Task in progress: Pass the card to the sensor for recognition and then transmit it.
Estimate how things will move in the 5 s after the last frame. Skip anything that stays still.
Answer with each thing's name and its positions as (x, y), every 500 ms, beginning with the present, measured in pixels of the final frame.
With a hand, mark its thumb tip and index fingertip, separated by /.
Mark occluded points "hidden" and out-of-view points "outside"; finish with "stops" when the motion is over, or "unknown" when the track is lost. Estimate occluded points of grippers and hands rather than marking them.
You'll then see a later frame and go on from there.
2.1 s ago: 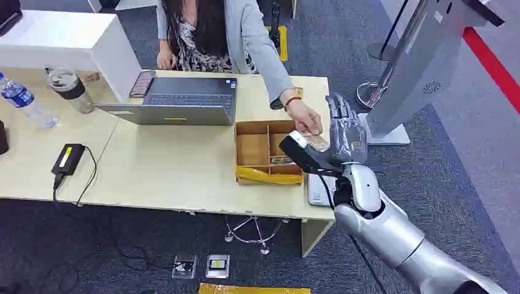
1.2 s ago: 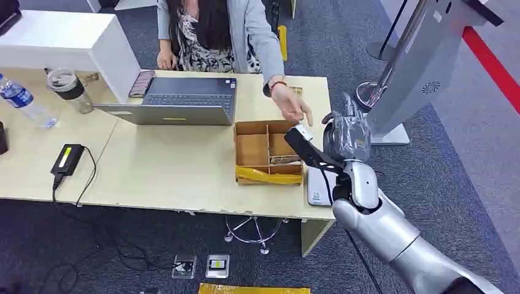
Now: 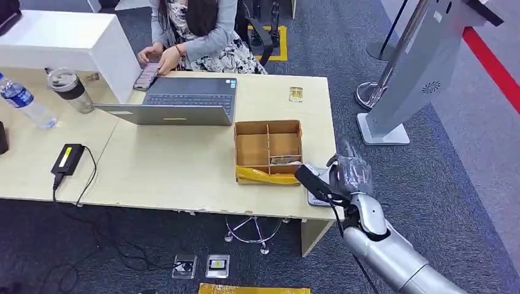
pale yellow patterned card: hidden (330, 175) (331, 175) (326, 154) (313, 137) (294, 130) (283, 130) (280, 131) (281, 124) (279, 95) (268, 97)
smartphone: (147, 76) (171, 53) (172, 53) (171, 56) (169, 58) (168, 58) (162, 63) (148, 73) stops
robot hand: (332, 169)/(328, 163) (335, 175)/(332, 168) (337, 174)/(335, 169) (334, 151)/(333, 145) (322, 134)/(320, 127) (303, 126)/(299, 120) (293, 125)/(289, 119) (290, 126)/(286, 120) (290, 127)/(289, 118) (283, 134)/(294, 106) (272, 154)/(291, 105)
human hand on the left: (149, 59)/(143, 63) (171, 50)/(166, 55) (171, 50)/(165, 55) (170, 53)/(164, 58) (169, 54)/(164, 60) (167, 54)/(162, 60) (163, 56)/(154, 63) (152, 61)/(138, 71) stops
human hand on the right: (158, 67)/(158, 74) (180, 49)/(173, 56) (180, 46)/(175, 55) (180, 50)/(175, 59) (180, 52)/(176, 61) (179, 52)/(174, 61) (185, 58)/(182, 67) (227, 87)/(234, 93) (273, 121)/(281, 125) (275, 92)/(279, 98) (234, 77)/(236, 84)

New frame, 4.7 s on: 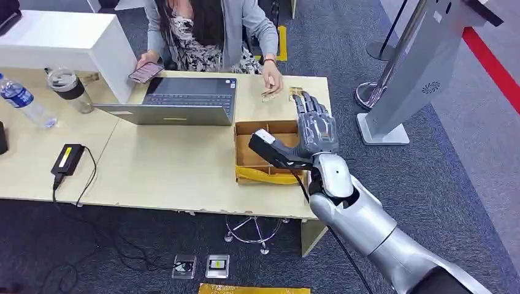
smartphone: (146, 72) (152, 72) (161, 72) (168, 72) stops
robot hand: (273, 141)/(295, 96) (271, 162)/(288, 111) (267, 170)/(278, 125) (265, 175)/(269, 137) (268, 176)/(271, 139) (272, 175)/(276, 138) (271, 176)/(275, 138) (270, 174)/(271, 138) (270, 170)/(273, 135) stops
human hand on the left: (152, 62)/(136, 70) (155, 63)/(142, 70) (160, 64)/(150, 71) (164, 66)/(156, 71) stops
human hand on the right: (267, 87)/(271, 93) (211, 70)/(213, 77) (192, 69)/(191, 77) (176, 68)/(174, 77) stops

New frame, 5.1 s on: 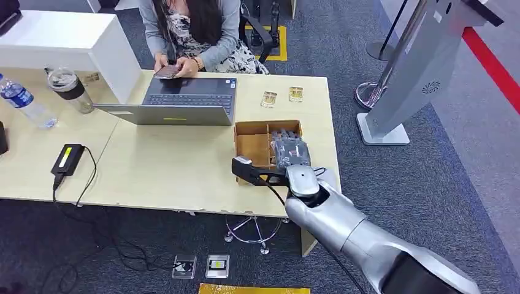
robot hand: (271, 168)/(274, 132) (278, 165)/(283, 132) (282, 165)/(288, 134) (284, 165)/(290, 135) (285, 164)/(290, 138) (286, 164)/(290, 143) (285, 162)/(287, 145) (281, 162)/(288, 132) (279, 153)/(290, 108) (277, 160)/(285, 116) (274, 167)/(280, 123)

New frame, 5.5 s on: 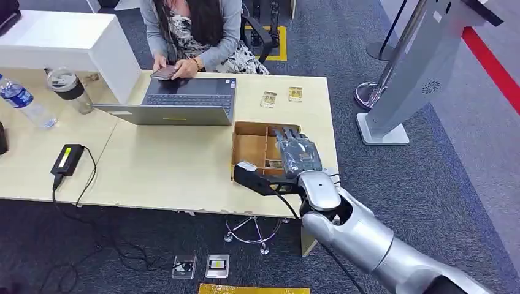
robot hand: (271, 174)/(275, 131) (272, 174)/(276, 135) (274, 175)/(277, 139) (276, 175)/(277, 143) (276, 175)/(278, 142) (276, 175)/(278, 142) (276, 175)/(277, 142) (276, 175)/(278, 142) (277, 175)/(279, 143) (278, 172)/(280, 147) (279, 170)/(280, 152)

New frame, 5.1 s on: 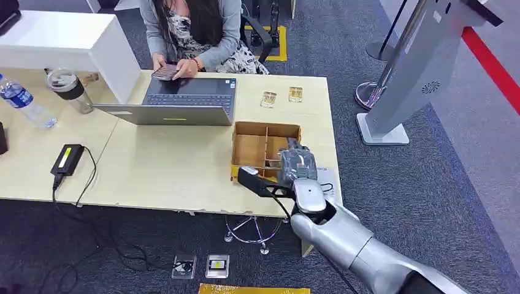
gold patterned card: (279, 163) (279, 163) (279, 163) (275, 168) (273, 166) hidden hidden hidden hidden hidden (266, 97)
smartphone: (166, 72) (166, 72) (167, 72) (167, 72) (168, 72) (161, 73) (153, 74) stops
robot hand: (279, 169)/(280, 153) (277, 173)/(281, 145) (276, 171)/(279, 149) (269, 170)/(269, 158) (267, 168)/(267, 159) (260, 155)/(260, 145) (253, 140)/(253, 129) (244, 123)/(246, 110) (246, 125)/(249, 104) (239, 136)/(249, 90) (284, 123)/(310, 92)
human hand on the left: (163, 66)/(155, 71) (163, 66)/(155, 71) (163, 66)/(155, 71) (164, 65)/(156, 71) (164, 64)/(157, 71) (158, 64)/(149, 72) (151, 64)/(140, 72) stops
human hand on the right: (177, 69)/(172, 79) (177, 69)/(172, 79) (178, 69)/(173, 79) (178, 69)/(175, 78) (173, 68)/(176, 77) (176, 65)/(176, 74) (180, 62)/(176, 71) (237, 88)/(240, 96) (248, 106)/(255, 110) (260, 88)/(266, 94) (258, 84)/(264, 89)

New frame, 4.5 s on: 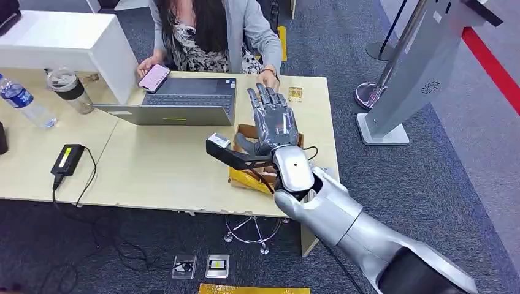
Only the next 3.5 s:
robot hand: (239, 136)/(249, 90) (284, 123)/(310, 92) (396, 168)/(408, 146) outside outside outside outside outside
human hand on the left: (152, 67)/(139, 76) (152, 67)/(139, 76) (153, 71)/(141, 76) (163, 71)/(141, 77) (195, 88)/(185, 95) (232, 111)/(240, 118) (243, 127)/(254, 132) (240, 50)/(247, 47)
human hand on the right: (260, 88)/(266, 94) (258, 84)/(264, 89) (240, 82)/(249, 89) stops

